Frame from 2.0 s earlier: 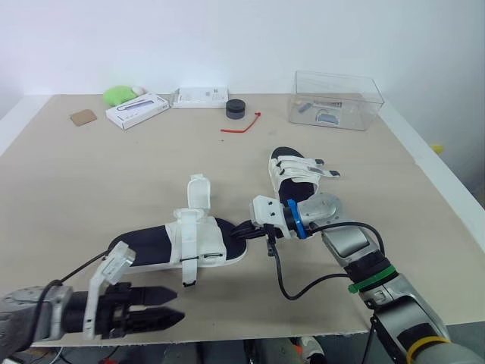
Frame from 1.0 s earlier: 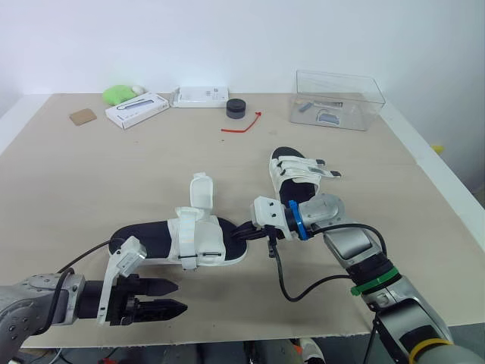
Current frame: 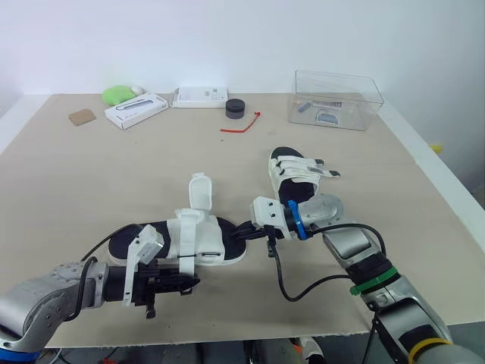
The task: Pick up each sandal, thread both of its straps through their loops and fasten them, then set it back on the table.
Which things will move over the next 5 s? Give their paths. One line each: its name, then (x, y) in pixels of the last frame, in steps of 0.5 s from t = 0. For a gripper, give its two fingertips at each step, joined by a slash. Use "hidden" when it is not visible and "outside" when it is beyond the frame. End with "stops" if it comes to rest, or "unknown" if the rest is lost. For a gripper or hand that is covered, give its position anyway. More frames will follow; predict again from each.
left gripper: (196, 278)/(200, 281) (198, 307)/(201, 310) (189, 302)/(196, 330) (187, 291)/(189, 336) (194, 291)/(188, 335) (202, 290)/(187, 335) (190, 272)/(176, 312) (208, 282)/(199, 306) (208, 273)/(208, 278) (198, 222)/(202, 226) (196, 197)/(199, 200)

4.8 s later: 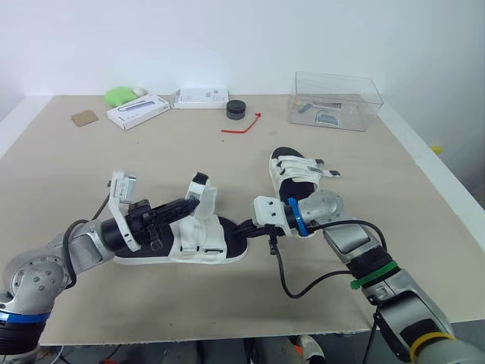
left gripper: (197, 199)/(199, 202) (195, 194)/(197, 196) (193, 188)/(196, 190) (189, 195)/(192, 197) (196, 197)/(199, 199) (188, 192)/(194, 194) (198, 192)/(202, 194) (197, 197)/(200, 200) (196, 203)/(198, 206) (192, 203)/(195, 203) (194, 199)/(194, 192)

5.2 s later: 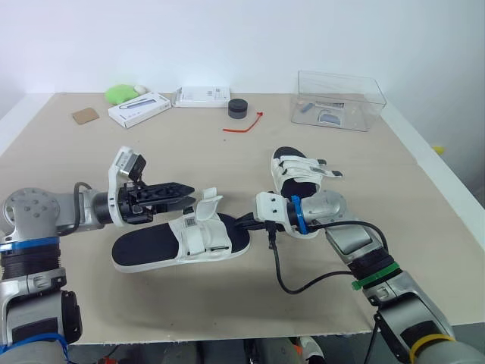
left gripper: (196, 199)/(195, 189) (211, 205)/(215, 191) (217, 193)/(224, 175) (213, 183)/(216, 163) (210, 175)/(213, 162) (218, 171)/(221, 168) (238, 197)/(242, 197) (251, 244)/(253, 259) (230, 249)/(224, 281) (199, 254)/(195, 275) (202, 296)/(206, 316)

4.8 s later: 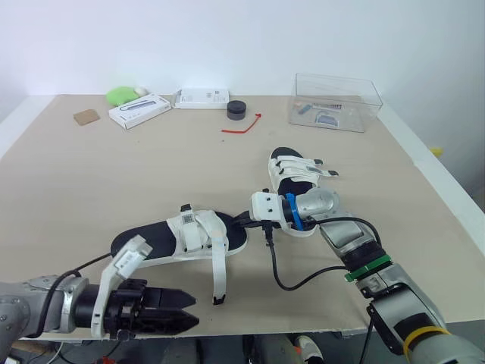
white and black strap sandal: (180, 239) (181, 238) (181, 235) (182, 227) stops
left gripper: (196, 300)/(199, 321) (210, 290)/(216, 309) (221, 279)/(228, 296) (221, 267)/(226, 272) (202, 233)/(207, 235) (201, 225)/(205, 228) (206, 221)/(209, 223) (208, 213)/(212, 216) (207, 213)/(211, 216) (207, 215)/(211, 218) (210, 218)/(213, 221)

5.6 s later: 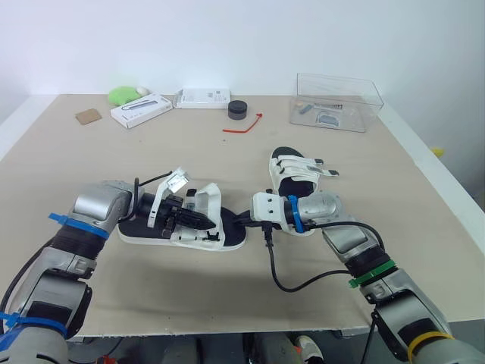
left gripper: (213, 223)/(216, 226) (215, 221)/(218, 224) (216, 219)/(220, 222) (218, 218)/(222, 221) (217, 219)/(221, 222) (214, 231)/(217, 235) (202, 221)/(196, 249) (202, 261)/(208, 289) (202, 254)/(214, 282) (205, 242)/(221, 269) (212, 245)/(226, 270)

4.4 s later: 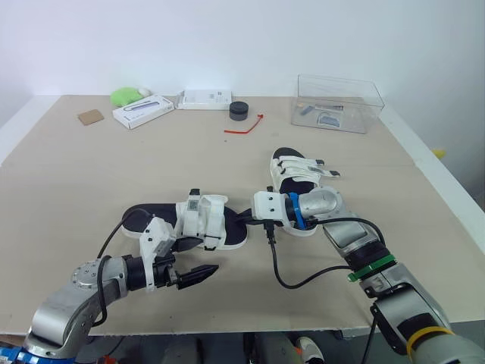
left gripper: (203, 240)/(219, 266) (212, 247)/(227, 274) (213, 247)/(224, 263) (212, 266)/(214, 274) (202, 247)/(198, 273) (192, 227)/(181, 273) (205, 234)/(197, 265) (218, 241)/(214, 257) (222, 217)/(224, 221) (216, 199)/(219, 201) (207, 192)/(216, 202)

